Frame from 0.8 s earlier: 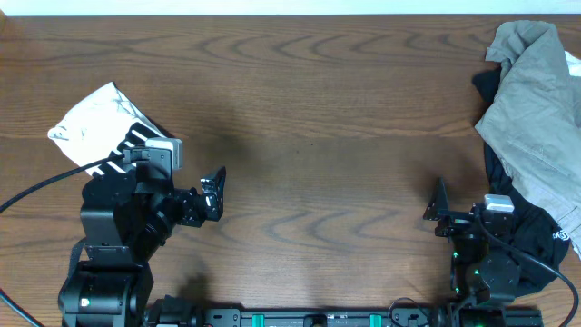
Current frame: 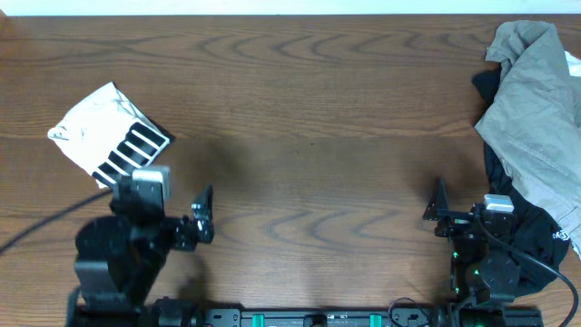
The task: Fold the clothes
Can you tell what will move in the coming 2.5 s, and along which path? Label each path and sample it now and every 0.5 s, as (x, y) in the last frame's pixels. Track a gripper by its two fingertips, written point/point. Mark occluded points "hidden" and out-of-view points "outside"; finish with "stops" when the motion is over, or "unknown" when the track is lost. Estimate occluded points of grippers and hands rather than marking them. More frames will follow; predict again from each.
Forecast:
robot's left gripper: (158, 183)/(211, 189) (162, 198)/(211, 200) (148, 187)/(197, 182) (140, 189)/(189, 181) stops

